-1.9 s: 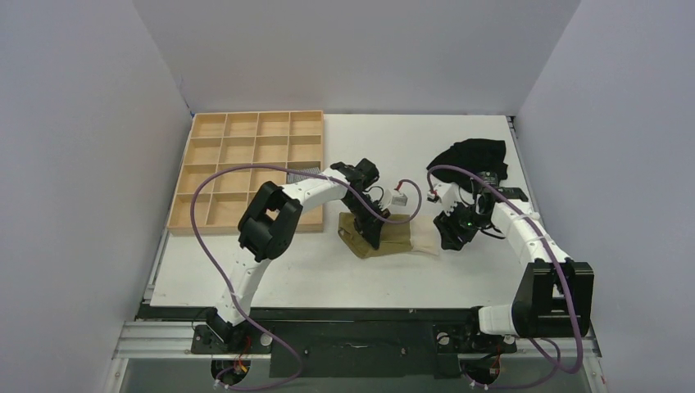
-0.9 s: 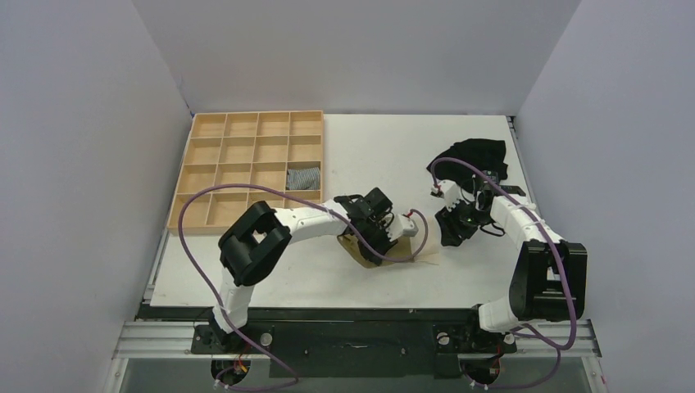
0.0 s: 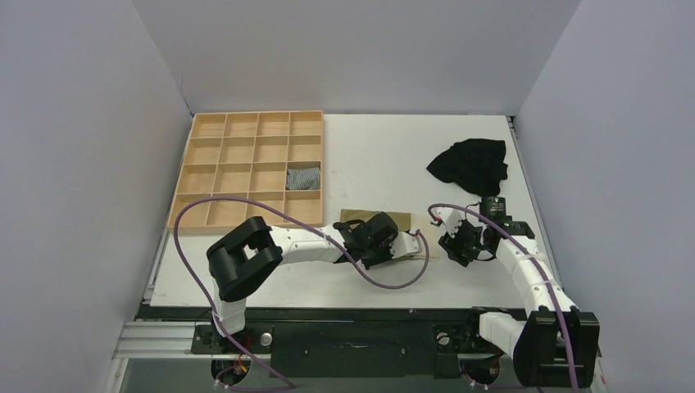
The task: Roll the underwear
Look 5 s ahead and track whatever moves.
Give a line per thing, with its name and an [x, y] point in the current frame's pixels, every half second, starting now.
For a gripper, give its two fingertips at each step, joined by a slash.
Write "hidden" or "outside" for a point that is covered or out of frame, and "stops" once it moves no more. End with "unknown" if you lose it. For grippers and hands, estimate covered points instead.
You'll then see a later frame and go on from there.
robot's left gripper: [379, 258]/[379, 258] [382, 247]/[385, 261] [368, 240]/[376, 267] [356, 227]/[366, 251] [347, 217]/[359, 240] [345, 214]/[357, 236] [344, 214]/[356, 237] [343, 224]/[354, 248] [365, 243]/[371, 271] [373, 251]/[379, 278] [380, 253]/[385, 272]
robot's right gripper: [448, 257]/[454, 247] [441, 253]/[446, 242] [439, 262]/[444, 252] [435, 267]/[438, 257] [433, 267]/[434, 259] [432, 268]/[433, 261] [431, 262]/[431, 262] stops

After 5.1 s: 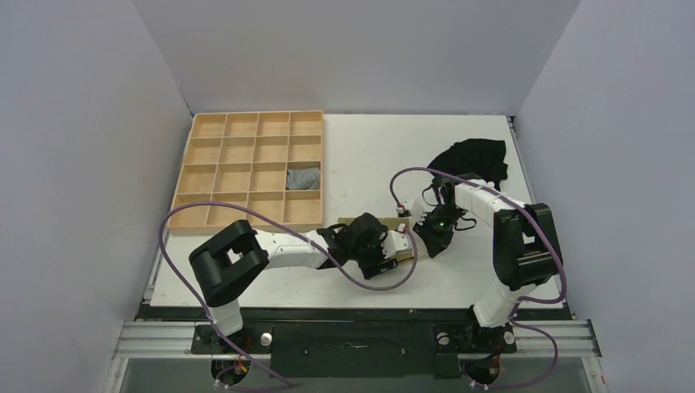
olive underwear with cream waistband: [386, 240] [386, 241] [386, 243] [385, 247] [384, 251] [383, 254] [384, 253] [386, 251] [388, 249] stops
robot's left gripper: [380, 254]/[385, 271] [383, 264]/[383, 266] [382, 268]/[382, 268] [383, 280]/[383, 280] [383, 279]/[383, 279] [380, 260]/[380, 260] [376, 249]/[376, 249] [375, 242]/[375, 242] [373, 238]/[374, 241] [372, 232]/[376, 240] [367, 224]/[376, 242]
robot's right gripper: [430, 257]/[430, 257] [430, 257]/[430, 257] [430, 258]/[430, 258] [434, 270]/[434, 270] [434, 269]/[434, 269] [431, 252]/[431, 252] [428, 243]/[428, 243] [427, 239]/[427, 239] [428, 236]/[428, 236] [429, 237]/[432, 233] [434, 232]/[440, 227]

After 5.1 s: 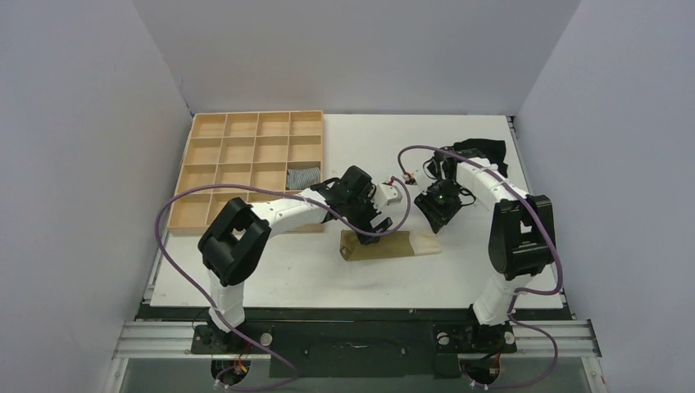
olive underwear with cream waistband: [390, 244] [390, 244] [390, 244] [390, 244] [390, 244] [390, 244] [390, 243] [393, 236] [399, 226] [403, 220] [403, 220]
robot's left gripper: [366, 217]/[378, 241] [359, 221]/[369, 248] [365, 238]/[371, 265] [366, 231]/[371, 259] [357, 222]/[361, 252] [292, 204]/[308, 231] [280, 207]/[299, 231] [279, 212]/[298, 236] [280, 208]/[299, 232] stops
robot's right gripper: [435, 232]/[441, 226] [426, 235]/[434, 229] [428, 229]/[435, 224] [432, 218]/[440, 213] [415, 218]/[422, 212] [365, 234]/[369, 226] [358, 248]/[361, 240] [360, 228]/[365, 221] [389, 192]/[396, 188] [408, 176]/[419, 174] [416, 184]/[428, 178]

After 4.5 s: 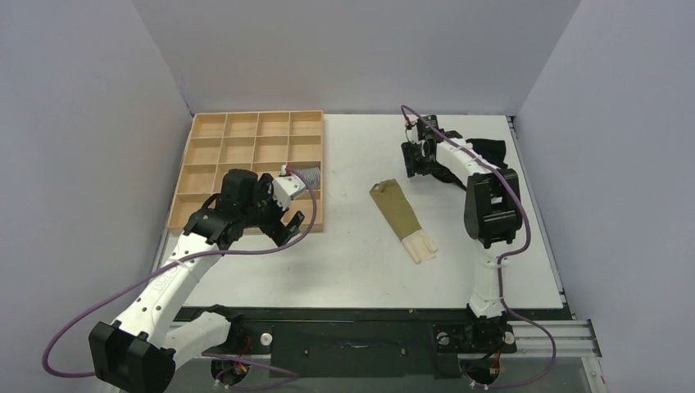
robot's right gripper: [408, 176]/[419, 174] [416, 183]/[428, 177] [438, 243]/[446, 235] [440, 248]/[446, 239] [424, 256]/[429, 245] [405, 269]/[408, 258] [400, 263]/[402, 251] [397, 267]/[398, 255] [399, 271]/[400, 260] [401, 264]/[401, 263] [400, 261]/[400, 261]

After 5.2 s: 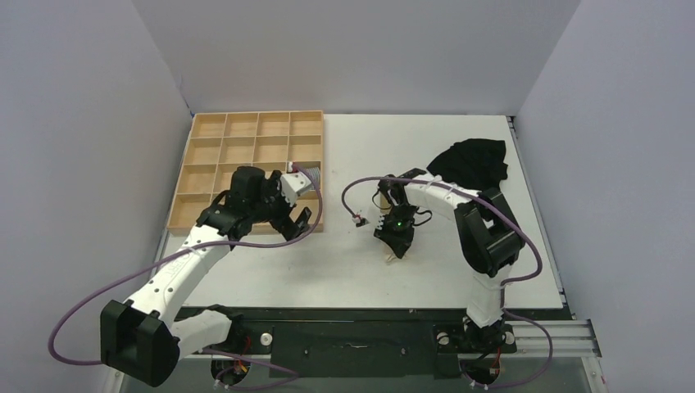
robot's left gripper: [293, 204]/[311, 227] [339, 238]/[345, 267] [375, 242]/[380, 272] [384, 244]/[389, 266] [390, 253]/[391, 257] [386, 251]/[386, 251] [386, 255]/[386, 255] [385, 250]/[385, 250] stops
robot's right gripper: [399, 258]/[399, 258] [398, 253]/[398, 253] [395, 254]/[395, 254] [395, 254]/[395, 254] [395, 254]/[395, 254] [395, 257]/[396, 256] [402, 244]/[404, 242] [420, 236]/[425, 232] [420, 245]/[425, 238] [403, 255]/[407, 244] [398, 256]/[401, 245]

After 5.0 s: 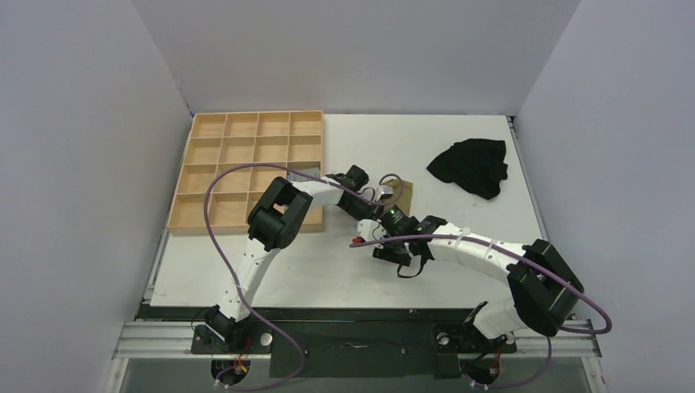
olive underwear with cream waistband: [397, 217] [397, 216] [397, 215] [401, 219] [404, 223] [407, 226] stops
robot's left gripper: [388, 246]/[388, 246] [388, 246]/[388, 246] [387, 246]/[388, 245] [383, 239]/[388, 235] [366, 228]/[374, 225] [357, 221]/[366, 229] [392, 236]/[393, 260] [398, 240]/[394, 264] [399, 245]/[395, 264] [400, 251]/[397, 262] [399, 257]/[399, 258]
robot's right gripper: [398, 256]/[401, 245] [399, 251]/[402, 242] [399, 248]/[399, 248] [398, 252]/[398, 252] [405, 258]/[405, 258] [407, 258]/[407, 258] [410, 263]/[410, 263] stops

